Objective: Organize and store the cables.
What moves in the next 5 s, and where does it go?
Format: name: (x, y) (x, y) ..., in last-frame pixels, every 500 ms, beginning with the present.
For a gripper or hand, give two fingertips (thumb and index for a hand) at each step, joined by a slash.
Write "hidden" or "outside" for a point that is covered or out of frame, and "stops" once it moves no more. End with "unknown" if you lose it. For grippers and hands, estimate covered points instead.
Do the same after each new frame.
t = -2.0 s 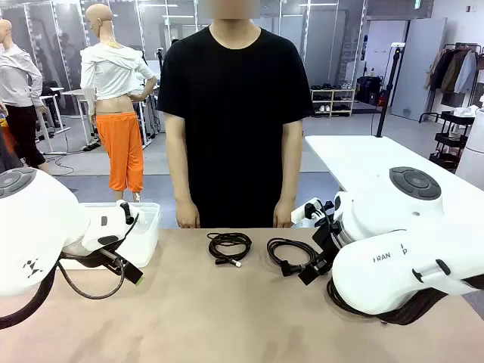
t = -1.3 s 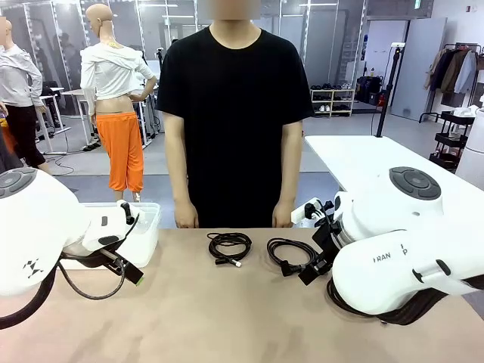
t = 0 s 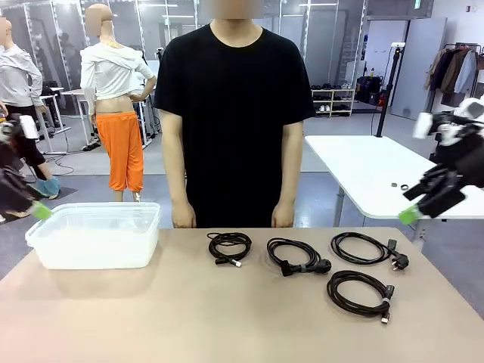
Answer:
black power cord with straight connector: (368, 250) (368, 250) (368, 250) (368, 250) (366, 250) (362, 250) (349, 234) (311, 176) (294, 151) (302, 146) (319, 145)
hand on the left: (194, 228)/(189, 233) (193, 227)/(188, 232) (191, 228)/(185, 234) (192, 229)/(186, 237) (205, 230)/(199, 238) (233, 229)/(227, 236) (253, 223)/(248, 231) (289, 194)/(288, 204) (308, 160)/(305, 170) (328, 140)/(325, 152) (347, 131)/(344, 143)
hand on the right: (273, 226)/(279, 232) (271, 225)/(277, 231) (269, 223)/(274, 229) (298, 215)/(304, 220) (347, 214)/(360, 219) (363, 238)/(380, 243) (363, 230)/(376, 233) (323, 172)/(333, 174) (303, 146)/(311, 151) (316, 136)/(323, 143) (331, 128)/(338, 135)
robot's left gripper: (40, 217)/(35, 199) outside outside outside stops
robot's right gripper: (412, 199)/(407, 219) outside/(481, 233) outside outside outside outside outside outside (464, 212)/(458, 233) (381, 204)/(381, 228) (344, 224)/(349, 248)

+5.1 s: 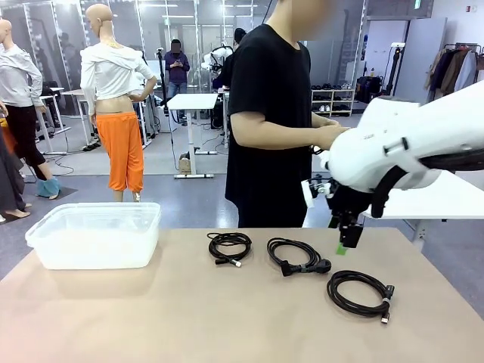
black power cord with angled connector: (298, 257) (298, 257) (298, 257) (298, 257) (298, 257) (300, 255) (301, 247) (301, 240) (300, 244) (281, 250) (258, 258)
black power cord with straight connector: (323, 145) (333, 143) (340, 143) (343, 144) (344, 144) (341, 144) hidden hidden hidden hidden hidden
hand on the left: (350, 130)/(348, 141) (356, 134)/(357, 145) (374, 159)/(377, 169) (379, 166)/(381, 176) (371, 154)/(369, 163) (354, 141)/(351, 149) (332, 135)/(329, 143) (312, 135)/(309, 144) (302, 137)/(300, 146) (295, 138)/(293, 147) (289, 140)/(287, 148)
hand on the right: (334, 126)/(340, 134) (334, 127)/(342, 134) outside outside (335, 132)/(350, 132) (334, 130)/(346, 133) outside outside outside outside outside
robot's right gripper: (336, 227)/(342, 251) (311, 240)/(319, 265) (311, 248)/(317, 272) (307, 252)/(312, 275) (304, 268)/(305, 272) (306, 268)/(306, 271) (306, 260)/(307, 264) (300, 249)/(300, 254) (302, 254)/(301, 258) (300, 254)/(300, 258) (274, 258)/(274, 263)

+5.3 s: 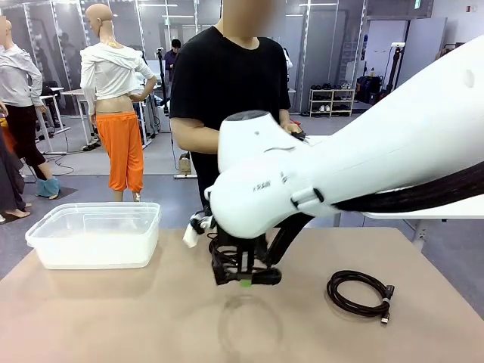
black power cord with angled connector: (244, 262) (222, 291) (214, 306) (212, 310) stops
black power cord with straight connector: (289, 149) (296, 152) (294, 152) (291, 152) (287, 153) (279, 153) (278, 152) (276, 151) (274, 150) (277, 149) (279, 149)
hand on the left: (286, 141)/(283, 148) (298, 141)/(298, 146) (299, 141)/(297, 146) (296, 137)/(292, 143) (284, 127)/(283, 133) (275, 131)/(278, 138) (276, 130)/(278, 137) (276, 129)/(277, 137) (274, 127)/(274, 136) (276, 127)/(277, 135) (279, 130)/(280, 137)
hand on the right: (289, 131)/(299, 135) (298, 135)/(310, 138) (302, 136)/(311, 138) (301, 134)/(307, 137) (291, 130)/(295, 138) (285, 134)/(287, 141) (282, 134)/(284, 141) (280, 133)/(280, 141) (277, 132)/(277, 139) (279, 129)/(279, 136) (281, 128)/(283, 135)
robot's left gripper: outside outside outside outside outside outside outside outside (74, 252)/(81, 218) (138, 296)/(153, 257) (148, 299)/(160, 261)
robot's right gripper: (247, 277)/(246, 283) (220, 306)/(219, 312) (214, 295)/(206, 324) (211, 296)/(198, 328) (225, 287)/(212, 319) (288, 272)/(284, 301) (347, 254)/(345, 280) (409, 225)/(402, 245) (455, 213)/(444, 230) (466, 221)/(456, 239) (468, 220)/(458, 239)

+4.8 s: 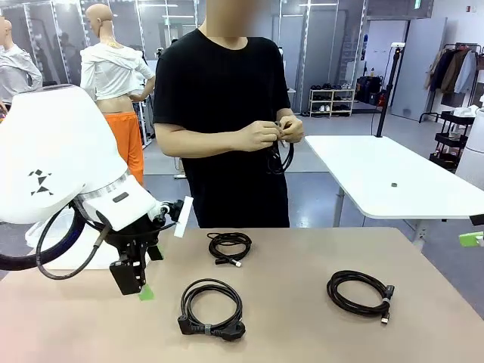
black power cord with angled connector: (212, 310) (212, 310) (212, 310) (212, 310) (212, 310) (212, 310) (211, 302) (209, 288) (195, 249) (191, 248) (184, 232)
hand on the left: (278, 127)/(280, 134) (281, 134)/(281, 140) (283, 137)/(283, 144) (284, 138)/(286, 147) (283, 139)/(284, 147) (280, 135)/(279, 140) (280, 130)/(279, 136) (282, 124)/(281, 133) (281, 125)/(281, 134) (281, 131)/(281, 139) (280, 145)/(278, 153)
hand on the right: (281, 126)/(282, 134) (281, 130)/(284, 137) (281, 132)/(285, 138) (283, 135)/(287, 141) (285, 137)/(289, 143) (287, 136)/(290, 142) (286, 132)/(288, 139) (283, 125)/(284, 134) (282, 123)/(284, 131) (281, 124)/(284, 131) (280, 137)/(283, 143)
robot's left gripper: (148, 298)/(159, 260) (149, 300)/(161, 261) (178, 323)/(184, 285) (189, 334)/(192, 299) (200, 336)/(204, 302) (207, 338)/(211, 309) (209, 336)/(212, 318) (210, 316)/(211, 310) (191, 265)/(194, 259) (187, 266)/(190, 260) (184, 256)/(187, 250)

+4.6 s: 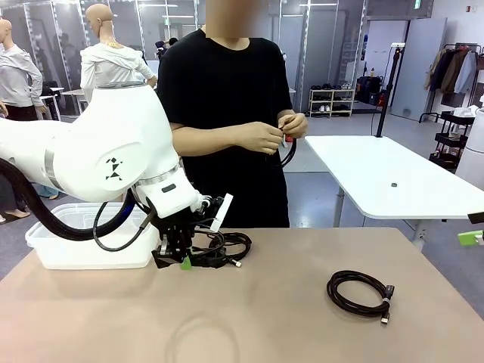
black power cord with angled connector: (191, 249) (182, 228) (140, 202) (94, 197) (94, 210) (95, 223) (99, 236) (102, 244) stops
black power cord with straight connector: (281, 147) (279, 151) (292, 179) (307, 192) (311, 203) (312, 215) (297, 226) (278, 244) (244, 277) (244, 301) (244, 302)
hand on the left: (281, 132)/(281, 140) (279, 148)/(278, 156) (287, 173)/(284, 184) (290, 189)/(292, 203) (296, 199)/(293, 213) (296, 207)/(291, 220) (276, 205)/(274, 221) (243, 207)/(244, 217) (196, 211)/(192, 216) (203, 220)/(201, 226) (226, 223)/(222, 229)
hand on the right: (281, 125)/(284, 131) (280, 141)/(283, 146) (296, 175)/(304, 182) (317, 187)/(324, 191) (325, 195)/(333, 200) (329, 203)/(337, 208) (316, 208)/(322, 217) (299, 224)/(304, 233) (268, 265)/(280, 272) (255, 275)/(279, 309) (300, 230)/(304, 244)
robot's left gripper: (187, 267)/(190, 260) (178, 248)/(181, 242) (134, 220)/(137, 214) (90, 214)/(93, 209) (88, 224)/(91, 219) (86, 229)/(96, 212) (83, 228)/(95, 207) (81, 227)/(94, 203) stops

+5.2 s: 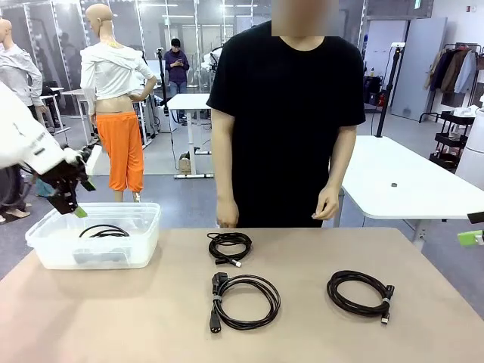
small black cable with silver tip: (229, 248) (229, 248) (229, 248) (229, 248) (233, 247) (250, 243) (267, 238) (286, 229) (304, 209) (321, 175) (335, 147)
hand on the left: (236, 225)/(230, 230) (262, 229)/(256, 237) (253, 230)/(246, 238) (244, 229)/(238, 237) (243, 226)/(239, 232) (256, 232)/(252, 240) (270, 238)/(266, 249) (293, 231)/(289, 240) (315, 211)/(312, 218) (334, 176)/(330, 183) (349, 148)/(346, 154)
hand on the right: (318, 212)/(315, 218) (315, 205)/(316, 209) (306, 197)/(306, 202) (309, 205)/(310, 211) (314, 212)/(312, 218) (316, 204)/(315, 211) (319, 196)/(317, 203) (336, 183)/(334, 190) (348, 169)/(347, 176) (347, 156)/(349, 161) (346, 145)/(351, 150)
robot's left gripper: (80, 215)/(90, 190) (42, 234)/(57, 202) (5, 263)/(23, 224) (1, 273)/(20, 236) (9, 274)/(30, 237) (69, 253)/(88, 223) (144, 267)/(143, 236) (162, 272)/(153, 241) (164, 264)/(153, 234) (173, 272)/(152, 248) (215, 275)/(178, 271)

